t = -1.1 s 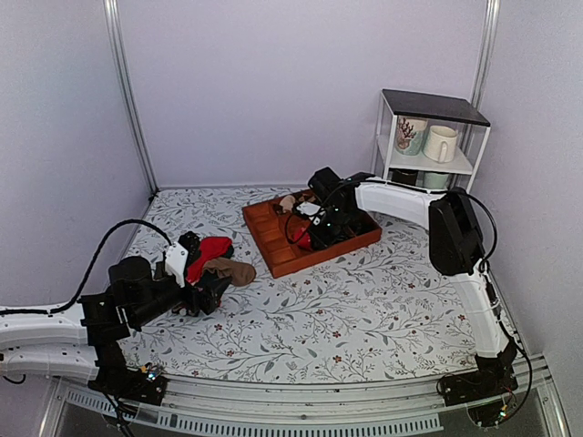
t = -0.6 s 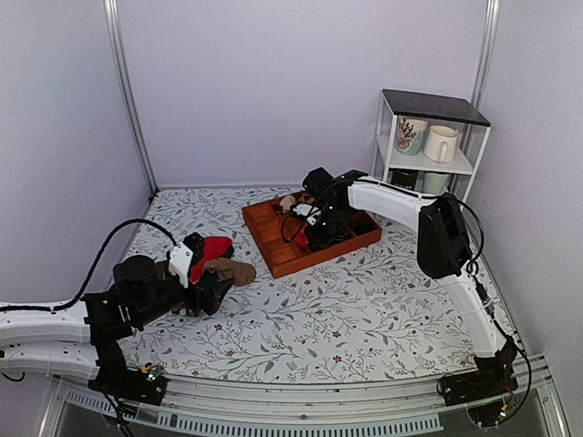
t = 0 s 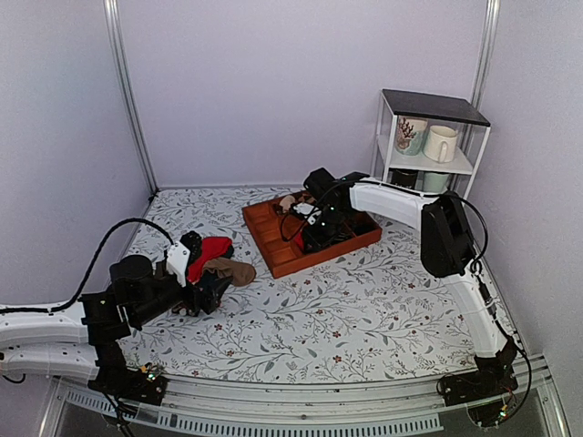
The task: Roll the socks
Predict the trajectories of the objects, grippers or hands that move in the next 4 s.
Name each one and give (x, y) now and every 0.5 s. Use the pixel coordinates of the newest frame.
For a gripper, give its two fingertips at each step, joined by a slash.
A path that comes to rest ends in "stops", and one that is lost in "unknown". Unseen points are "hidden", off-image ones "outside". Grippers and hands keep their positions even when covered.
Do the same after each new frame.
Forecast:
robot's left gripper: (201, 252)/(232, 277) (201, 251)/(232, 276) (201, 251)/(232, 276) (201, 252)/(231, 277) (201, 252)/(231, 278) (201, 251)/(231, 277) (201, 252)/(231, 278) (201, 241)/(233, 261) (194, 239)/(226, 254)
robot's right gripper: (308, 253)/(318, 246) (306, 251)/(318, 244) (310, 244)/(325, 237) (312, 230)/(324, 225) (312, 231)/(318, 228) (313, 242)/(318, 241) (309, 239)/(320, 238) (317, 205)/(344, 200) (347, 238)/(374, 232)

